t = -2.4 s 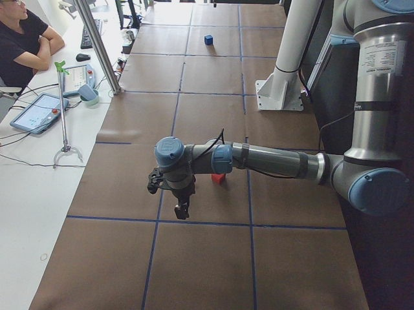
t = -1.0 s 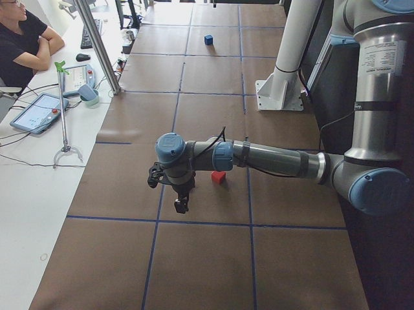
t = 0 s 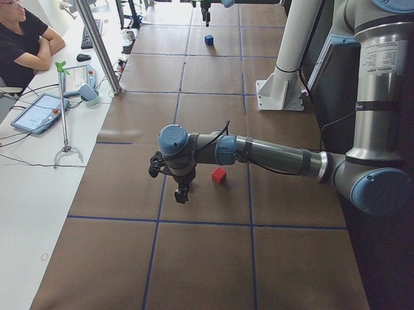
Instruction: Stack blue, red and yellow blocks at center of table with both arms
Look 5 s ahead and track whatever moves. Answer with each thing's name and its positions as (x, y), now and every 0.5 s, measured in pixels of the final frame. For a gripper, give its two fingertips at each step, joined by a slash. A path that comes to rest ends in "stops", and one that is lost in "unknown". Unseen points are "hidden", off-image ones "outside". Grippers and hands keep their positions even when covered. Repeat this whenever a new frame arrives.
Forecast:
blue block: (208, 40) (208, 40) (208, 40) (207, 41) (206, 41) (202, 50) (196, 67) (195, 79) (197, 87) (197, 89) (197, 91)
robot's right gripper: (208, 29)/(205, 23) (210, 38)/(206, 33) (212, 41)/(207, 35) (210, 43)/(207, 38) (209, 44)/(206, 40) (201, 51)/(200, 48) (194, 71)/(195, 68) (192, 84)/(194, 80) (195, 90)/(196, 86) (196, 92)/(197, 87) (194, 86)/(195, 78)

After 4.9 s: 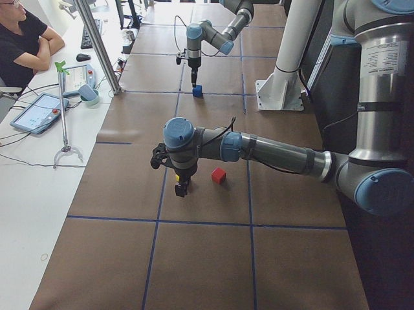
red block: (219, 176) (219, 176) (219, 176) (219, 176) (219, 176) (219, 176) (218, 171) (216, 160) (210, 133) (205, 105) (200, 81)
robot's left gripper: (185, 194)/(193, 173) (186, 186)/(196, 168) (196, 181)/(208, 167) (209, 179)/(220, 165) (213, 180)/(223, 167) (215, 180)/(226, 168) (217, 179)/(223, 171) (211, 162)/(217, 154) (199, 117)/(204, 109) (202, 91)/(204, 85) (200, 85)/(202, 79)
robot's right gripper: (194, 88)/(196, 80) (194, 65)/(196, 59) (200, 48)/(202, 43) (200, 47)/(202, 42) (200, 46)/(201, 41) (200, 45)/(201, 40) (201, 44)/(202, 40) (203, 43)/(204, 38) (203, 37)/(205, 32) (206, 33)/(207, 28) (206, 29)/(206, 24)

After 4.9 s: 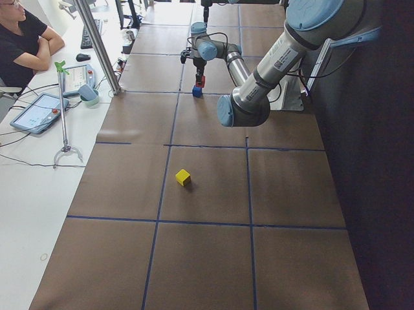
robot's left gripper: (200, 85)/(202, 79) (199, 86)/(201, 80) (197, 86)/(200, 81) (197, 87)/(199, 82) (197, 87)/(199, 82) (197, 87)/(199, 81) (192, 82)/(195, 72) (183, 90)/(188, 79) (170, 120)/(180, 109) (169, 160)/(182, 148) (177, 177)/(189, 164)

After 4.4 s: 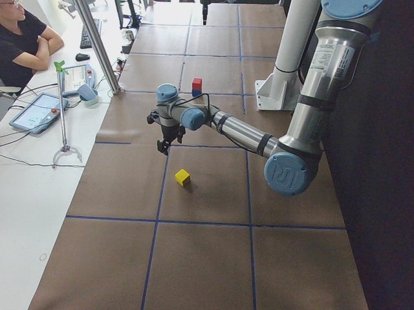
yellow block: (183, 177) (183, 177) (183, 177) (183, 177) (183, 177) (184, 177) (182, 157) (179, 123) (187, 106) (195, 89) (202, 74)
robot's left gripper: (168, 155)/(180, 143) (176, 176)/(189, 164) (175, 182)/(187, 170) (176, 181)/(188, 169) (179, 182)/(191, 170) (181, 183)/(193, 170) (182, 174)/(189, 166) (179, 124)/(184, 116) (192, 88)/(195, 80) (202, 75)/(204, 69) (201, 78)/(203, 73)
robot's right gripper: (206, 27)/(206, 21) (205, 27)/(206, 22) (205, 28)/(205, 22) (205, 27)/(205, 22) (205, 27)/(205, 22) (205, 27)/(205, 22) (205, 27)/(205, 22) (204, 24)/(205, 19) (201, 17)/(202, 12) (200, 13)/(201, 8) (201, 13)/(202, 8)

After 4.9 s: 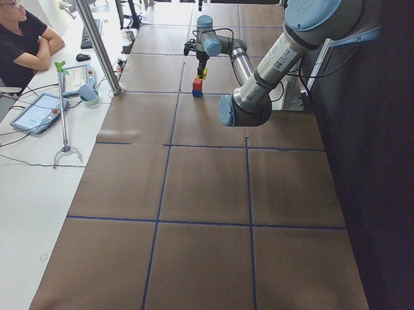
robot's left gripper: (201, 78)/(203, 72) (198, 79)/(199, 74) (197, 80)/(199, 74) (197, 80)/(199, 74) (197, 80)/(199, 75) (196, 81)/(199, 73) (191, 76)/(194, 65) (183, 88)/(187, 75) (178, 129)/(186, 115) (174, 173)/(186, 156) (183, 213)/(192, 190)
robot's right gripper: (201, 13)/(202, 8) (201, 13)/(202, 8) (202, 13)/(202, 8) (202, 13)/(202, 8) (202, 13)/(203, 9) (202, 13)/(203, 9) (202, 13)/(203, 9) (201, 14)/(202, 9) (200, 8)/(200, 3) (202, 5)/outside (210, 4)/outside

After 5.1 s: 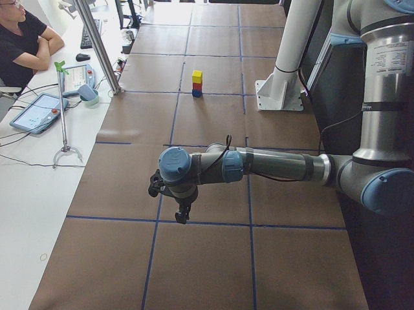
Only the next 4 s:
robot's left gripper: (187, 217)/(195, 194) (193, 225)/(199, 201) (193, 225)/(197, 201) (192, 230)/(196, 206) (189, 231)/(194, 207) (187, 233)/(193, 209) (188, 234)/(195, 210) (189, 234)/(195, 211) (193, 235)/(198, 211)

